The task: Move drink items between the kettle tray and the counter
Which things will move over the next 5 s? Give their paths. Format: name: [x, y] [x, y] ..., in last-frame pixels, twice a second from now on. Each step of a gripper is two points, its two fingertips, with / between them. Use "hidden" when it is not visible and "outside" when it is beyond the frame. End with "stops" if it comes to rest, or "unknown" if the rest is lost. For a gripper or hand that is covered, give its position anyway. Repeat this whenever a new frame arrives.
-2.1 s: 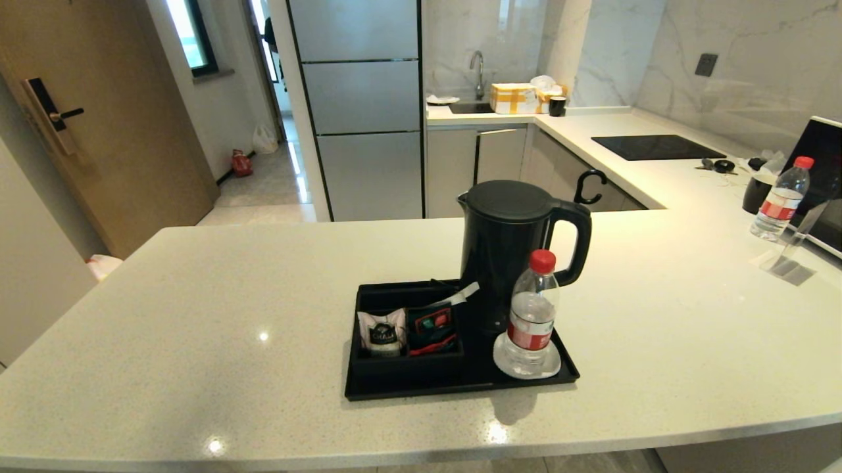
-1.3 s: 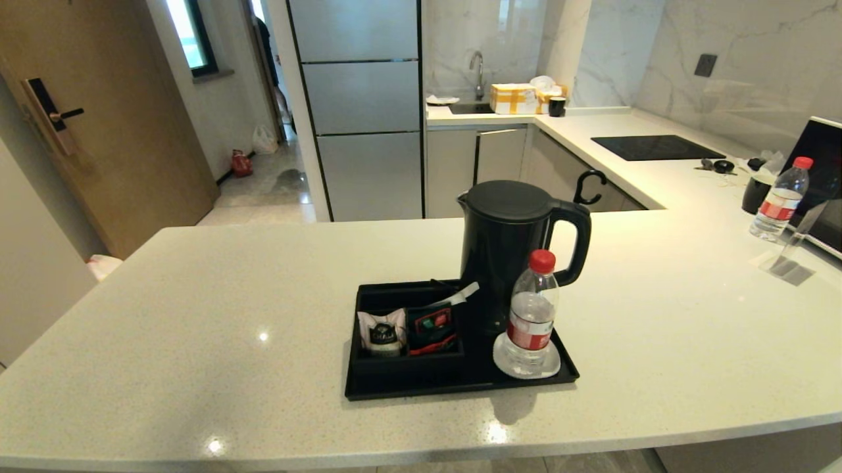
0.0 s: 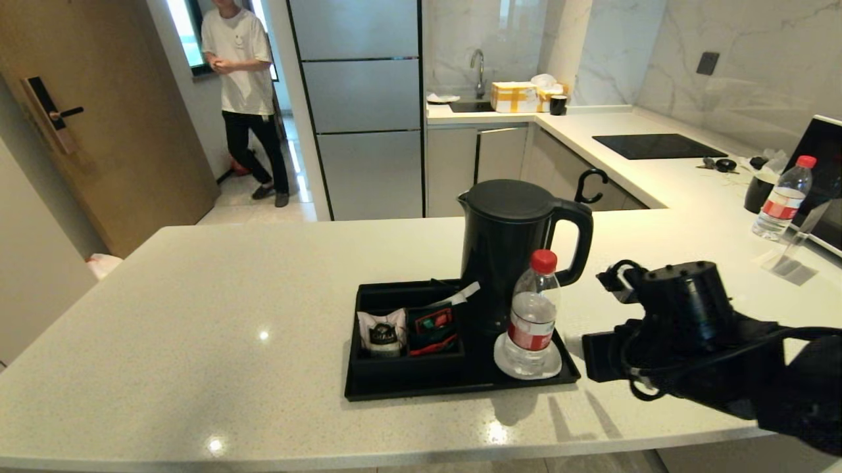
clear water bottle with red cap: [531, 317] [528, 315] [528, 315] [526, 312] [524, 313] [524, 314] [524, 314] [524, 314] [524, 314] [582, 265] [759, 238]
robot's right gripper: [566, 347]/[597, 341] [553, 364]/[605, 351] [553, 371]/[614, 352] [520, 340]/[582, 329] [504, 336]/[565, 323] [489, 332]/[549, 318] [487, 333]/[548, 319] [498, 327]/[543, 317] [507, 325]/[536, 318] [551, 287]/[586, 281] [723, 251]/[769, 257]

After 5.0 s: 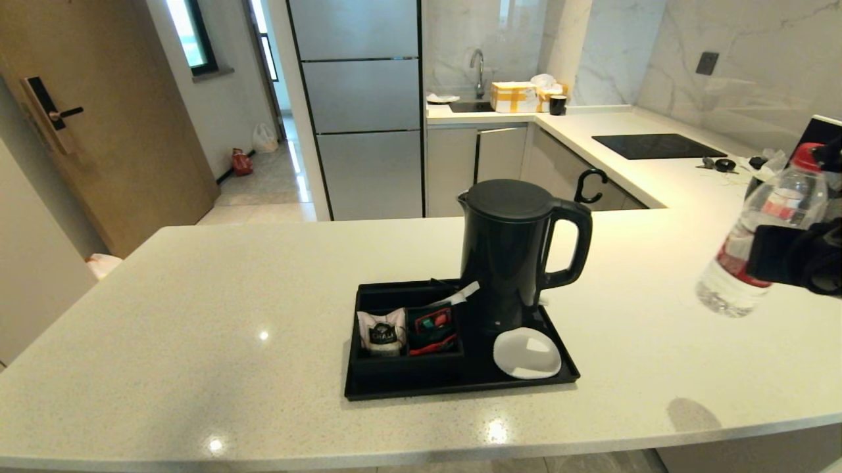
clear water bottle with red cap: [759, 238] [768, 293] [759, 297] stops
robot's right gripper: [723, 251]/[769, 257] [740, 286]/[778, 299] [724, 310]/[764, 324] [711, 311]/[773, 332] [709, 313]/[787, 334] [772, 339]/[782, 340] [764, 403]/[766, 403] [647, 361]/[649, 361] [578, 286]/[608, 290] [557, 267]/[609, 274] [546, 248]/[604, 253]

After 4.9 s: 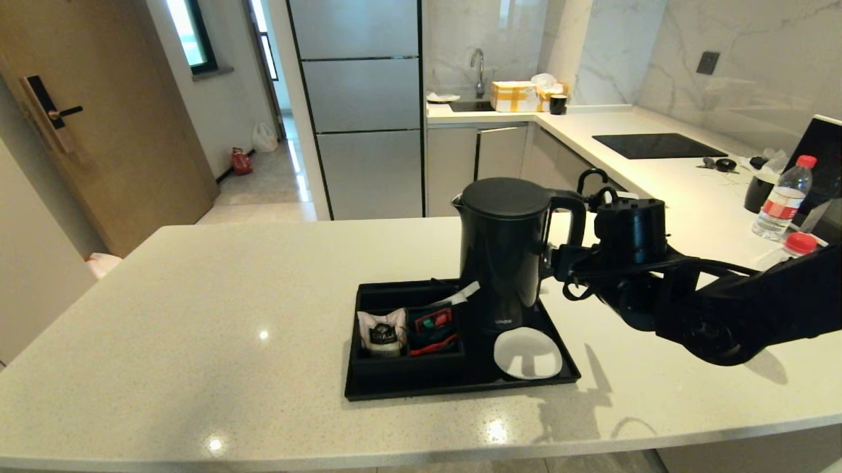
black electric kettle: [508, 251] [510, 252] [508, 252] [508, 252] [516, 242] [528, 233] [549, 228] [569, 226] [583, 229] stops
robot's right gripper: [545, 252]/[602, 257] [553, 240]/[612, 245] [542, 241]/[598, 244] [552, 242]/[589, 244] [568, 241]/[578, 241] [572, 211]/[583, 212] [599, 204]/[610, 205] [624, 216]/[635, 218] [636, 224]/[647, 226] [641, 234]/[651, 236] [628, 233]/[665, 240]

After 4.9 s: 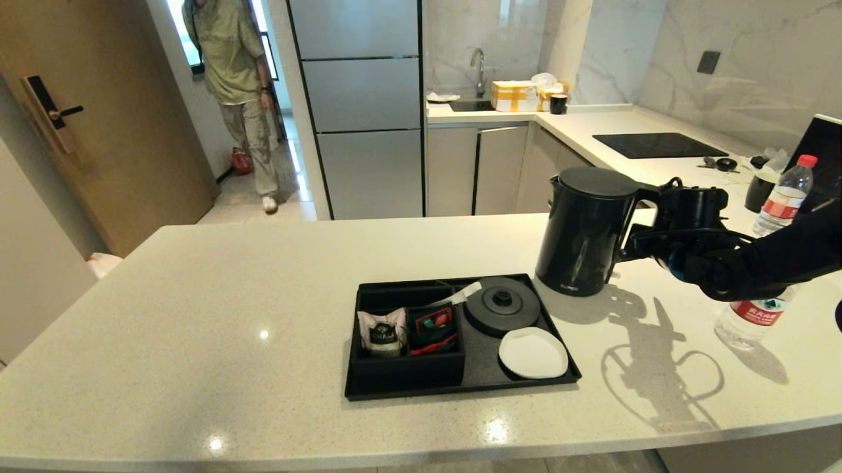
robot's right gripper: [631, 234]/[662, 240] [624, 234]/[672, 244] [621, 235]/[676, 245] [622, 233]/[679, 245] [624, 237]/[684, 250] [630, 238]/[695, 251] [668, 254]/[724, 264] outside outside outside outside

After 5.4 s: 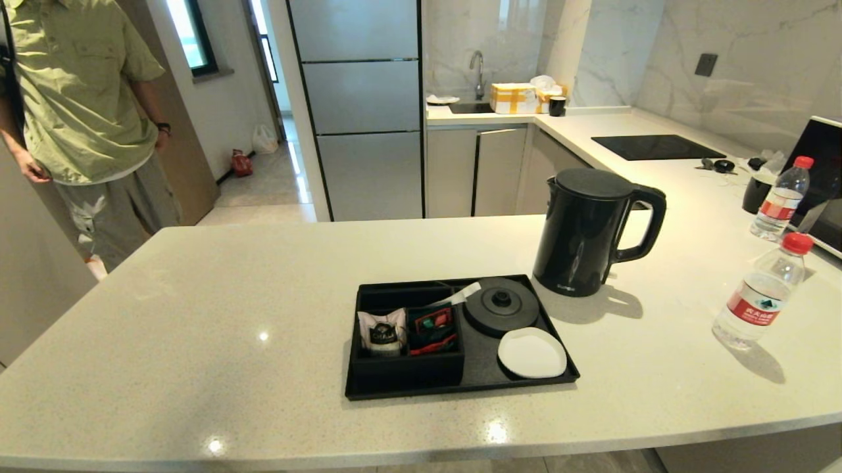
robot's left gripper: outside outside outside [208, 267]/[210, 268] [292, 272]/[294, 274] [316, 289]/[321, 301] [385, 275]/[394, 316] [382, 278]/[391, 331] [370, 278]/[379, 336] [370, 283]/[379, 342] [371, 286]/[379, 345]

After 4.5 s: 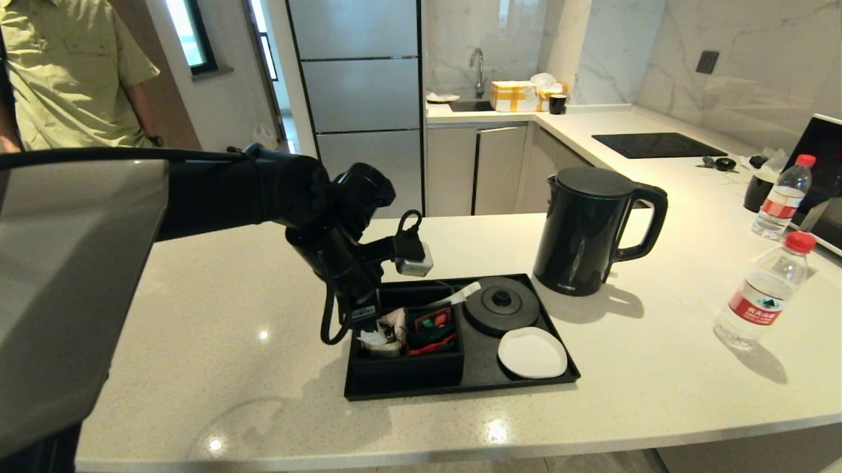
robot's left gripper: [371, 284]/[379, 342] [371, 286]/[379, 345] [372, 290]/[380, 349] [373, 295]/[380, 354] [377, 301]/[384, 354] [382, 322]/[383, 325] [385, 321]/[385, 324] [390, 306]/[391, 309] [390, 315]/[390, 317] [389, 312]/[391, 328] [388, 299]/[395, 341]

